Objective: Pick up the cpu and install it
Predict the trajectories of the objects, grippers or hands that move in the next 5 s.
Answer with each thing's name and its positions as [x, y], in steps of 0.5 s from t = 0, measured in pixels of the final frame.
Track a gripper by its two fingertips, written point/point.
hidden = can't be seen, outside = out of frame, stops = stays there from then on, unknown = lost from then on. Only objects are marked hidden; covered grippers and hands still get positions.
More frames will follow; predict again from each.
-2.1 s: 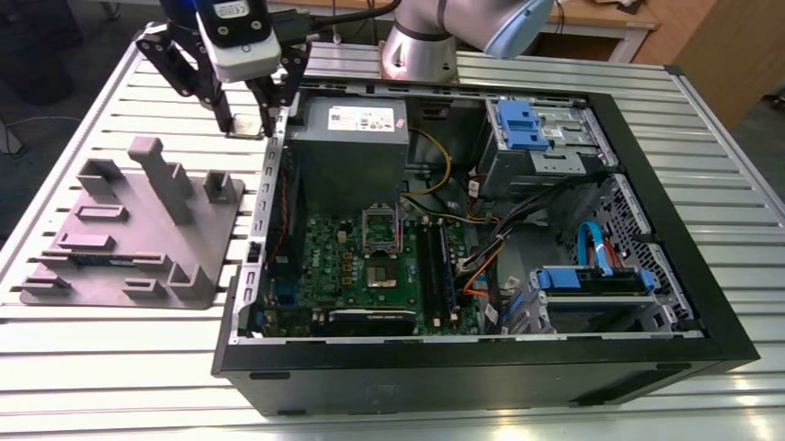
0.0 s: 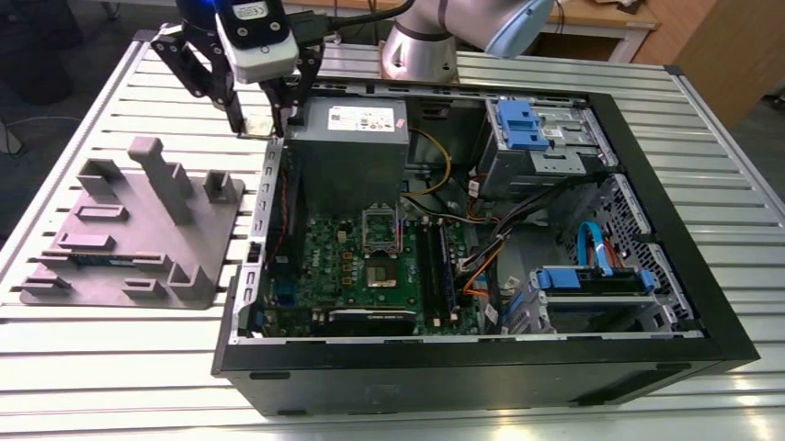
square silver CPU chip: [258, 127] [265, 127] [275, 127] [288, 128] [304, 128] [321, 130] [334, 131] [347, 131] [361, 132] [368, 132] [373, 132]
gripper: [280, 138]/[242, 135] [286, 138]/[249, 135] [297, 138]/[260, 136] [312, 139]/[275, 136] [328, 139]/[291, 136] [342, 140]/[306, 137] [356, 140]/[320, 137] [369, 140]/[333, 138] [384, 141]/[347, 138] [394, 141]/[358, 138] [395, 141]/[360, 138]

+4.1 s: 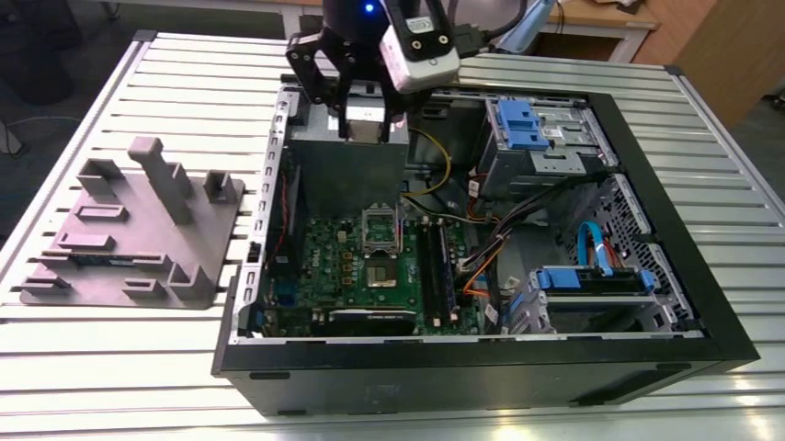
square silver CPU chip: [364, 132] [369, 132] [374, 132] [375, 138] [375, 144] [374, 151] [374, 158] [374, 169] [374, 179] [374, 189] [376, 195]
gripper: [386, 141]/[350, 138] [395, 141]/[359, 138] [396, 141]/[360, 138] [396, 142]/[360, 139] [396, 146]/[360, 143] [396, 157]/[360, 154] [395, 167]/[360, 164] [395, 177]/[360, 174] [395, 187]/[360, 185] [395, 197]/[360, 195] [397, 204]/[362, 201]

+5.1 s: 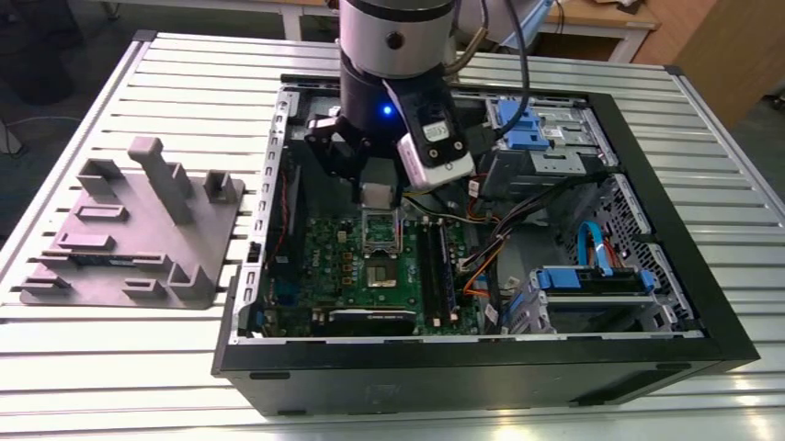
square silver CPU chip: [377, 196] [380, 200] [383, 203] [384, 206] [384, 208] [385, 211] [385, 213] stops
gripper: [397, 205]/[363, 202] [401, 209]/[366, 207] [405, 211]/[371, 209] [406, 213]/[372, 211] [406, 215]/[372, 212] [407, 218]/[372, 216] [407, 220]/[372, 218] stops

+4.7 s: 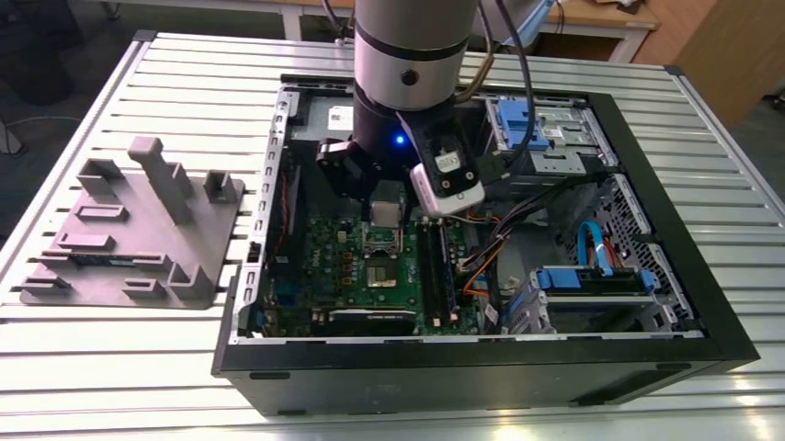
square silver CPU chip: [385, 216] [385, 219] [384, 224] [384, 230] [384, 235] [383, 242] [383, 246] [383, 250] [383, 254] stops
gripper: [406, 223]/[372, 221] [406, 227]/[372, 225] [406, 233]/[372, 231] [405, 237]/[372, 235] [404, 244]/[371, 242] [404, 249]/[371, 247] [404, 253]/[371, 252] [404, 258]/[371, 256] [403, 263]/[371, 261] [403, 267]/[371, 266] [404, 271]/[373, 269]

